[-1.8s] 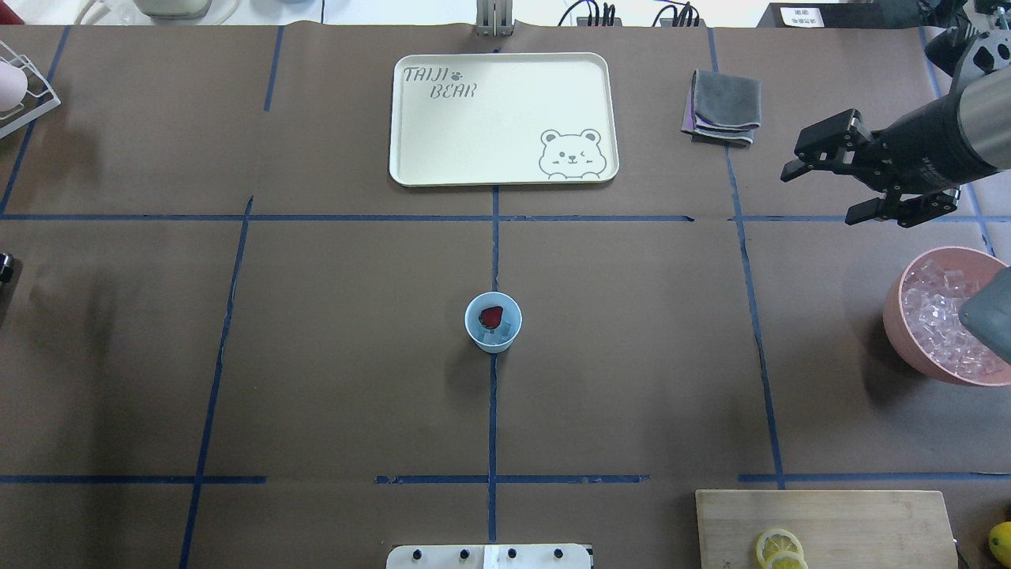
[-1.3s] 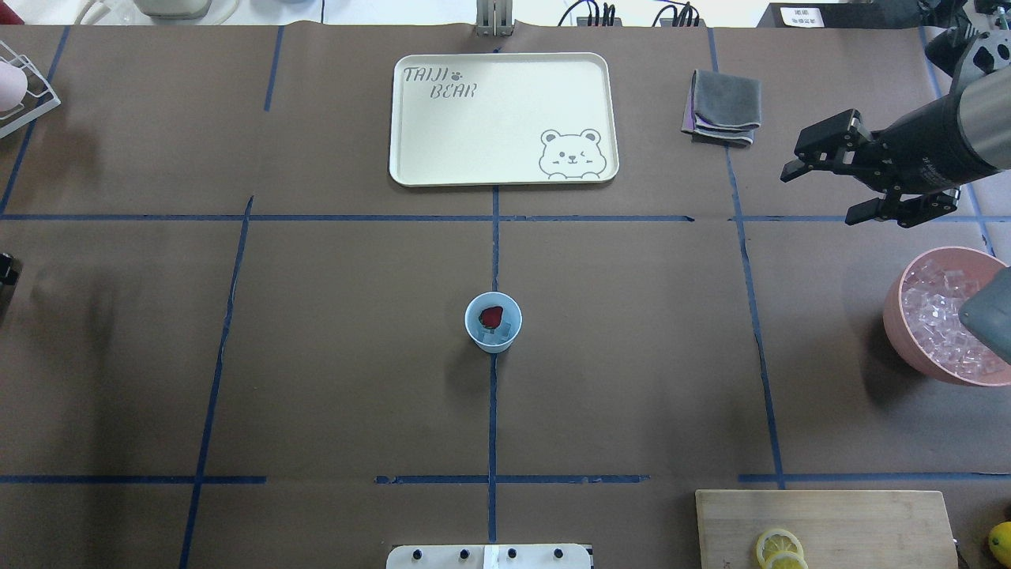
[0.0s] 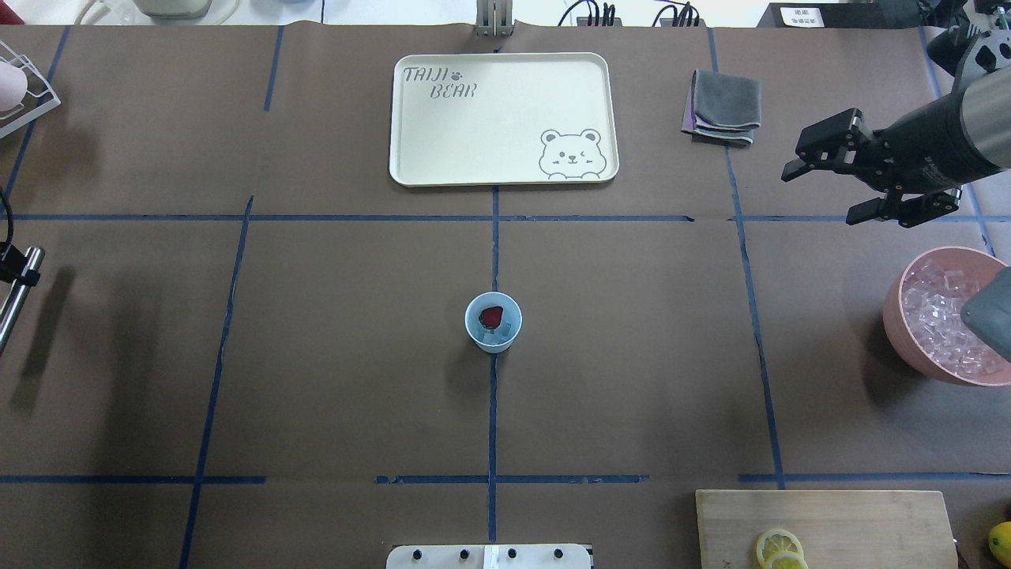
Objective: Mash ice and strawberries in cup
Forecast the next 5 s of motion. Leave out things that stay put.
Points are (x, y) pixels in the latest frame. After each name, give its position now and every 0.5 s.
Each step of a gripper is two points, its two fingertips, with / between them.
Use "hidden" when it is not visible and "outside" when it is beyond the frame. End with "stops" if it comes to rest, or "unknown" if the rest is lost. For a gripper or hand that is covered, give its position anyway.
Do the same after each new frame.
steel muddler with black tip: (16, 302) (147, 264) (278, 227) (406, 204) (483, 242) (499, 255) (503, 267) (504, 276) (502, 285) stops
robot's left gripper: (32, 284)/(46, 285) (129, 205)/(140, 208) (305, 166)/(315, 175) (423, 159)/(435, 173) (495, 204)/(508, 220) (505, 215)/(518, 232) (511, 233)/(524, 251) (511, 242)/(523, 260) (509, 251)/(521, 268) (508, 263)/(520, 280) (510, 264)/(522, 281)

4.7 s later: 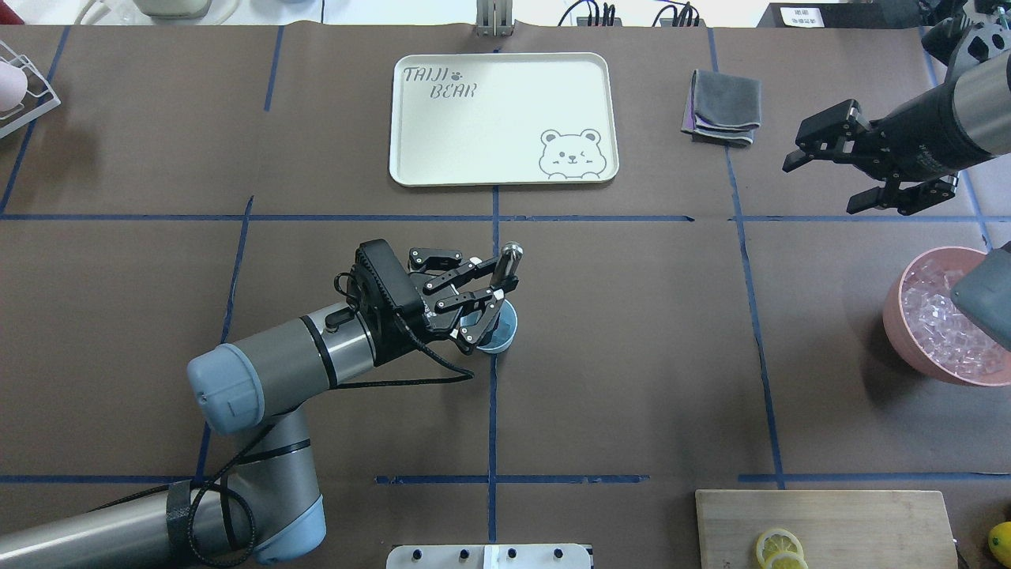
steel muddler with black tip: (496, 294) (505, 289) (513, 266) (435, 227) (340, 200) (190, 185) (63, 250) (37, 267) (11, 285) (5, 289) (5, 290)
robot's left gripper: (507, 264)/(519, 281) (516, 260)/(528, 278) (522, 230)/(536, 248) (443, 191)/(459, 206) (348, 162)/(364, 172) (198, 142)/(215, 149) (72, 220)/(91, 223) (24, 266)/(45, 268) (10, 280)/(31, 281) (5, 287)/(26, 288) (5, 289)/(25, 291)

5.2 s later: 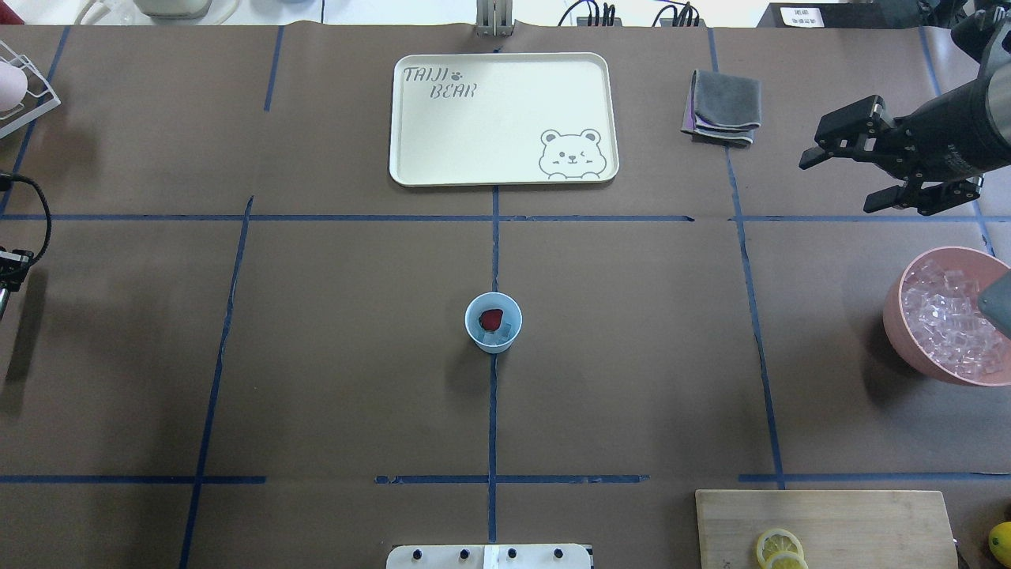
robot's left gripper: (5, 291)/(26, 292) (4, 294)/(24, 296) (2, 294)/(27, 297) outside/(39, 292) (9, 268)/(55, 273) outside/(32, 246) outside outside outside outside outside
robot's right gripper: (803, 164)/(862, 203) (803, 165)/(863, 204) (803, 164)/(862, 204) (804, 165)/(863, 204) (813, 171)/(872, 210) (857, 191)/(921, 220) (942, 207)/(1008, 224) outside outside outside outside

